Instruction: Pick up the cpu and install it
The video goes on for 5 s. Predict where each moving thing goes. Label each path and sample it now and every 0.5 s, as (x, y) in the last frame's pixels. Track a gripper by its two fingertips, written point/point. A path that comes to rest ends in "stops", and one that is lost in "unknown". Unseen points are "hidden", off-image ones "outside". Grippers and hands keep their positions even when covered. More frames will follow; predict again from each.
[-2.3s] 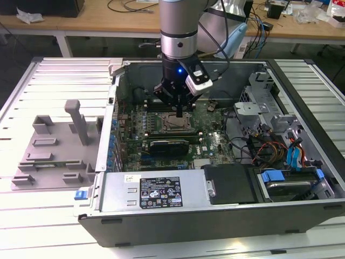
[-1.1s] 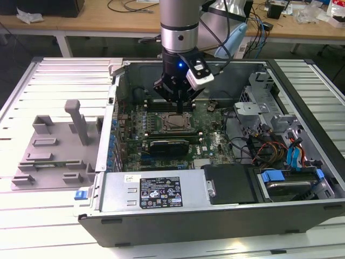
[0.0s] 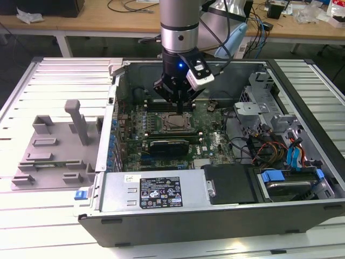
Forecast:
gripper: (180, 113)/(180, 113) (180, 114)/(180, 114) (181, 116)/(180, 116) (181, 118)/(181, 118) (181, 120)/(180, 120) (180, 120)/(180, 120) (179, 120)/(179, 120) (177, 121)/(177, 121) (176, 121)/(176, 121) (175, 122)/(175, 122) (175, 124)/(174, 124)

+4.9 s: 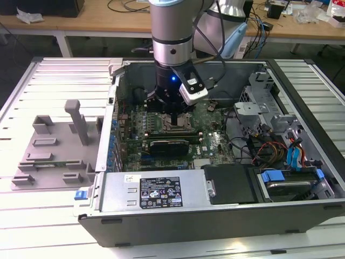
gripper: (175, 124)/(175, 124) (174, 125)/(173, 125) (173, 126)/(173, 126) (171, 127)/(171, 127) (170, 128)/(169, 128) (169, 130)/(168, 130) (168, 131)/(167, 131) stops

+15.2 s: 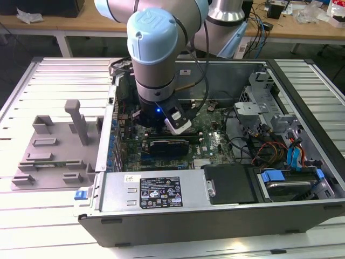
gripper: (160, 131)/(159, 131) (160, 131)/(159, 131) (160, 125)/(160, 125) (160, 121)/(160, 121) (161, 121)/(161, 121) (169, 120)/(169, 120) (171, 120)/(171, 120) (171, 119)/(171, 119) (171, 117)/(171, 118) (171, 117)/(171, 117) (176, 118)/(176, 118)

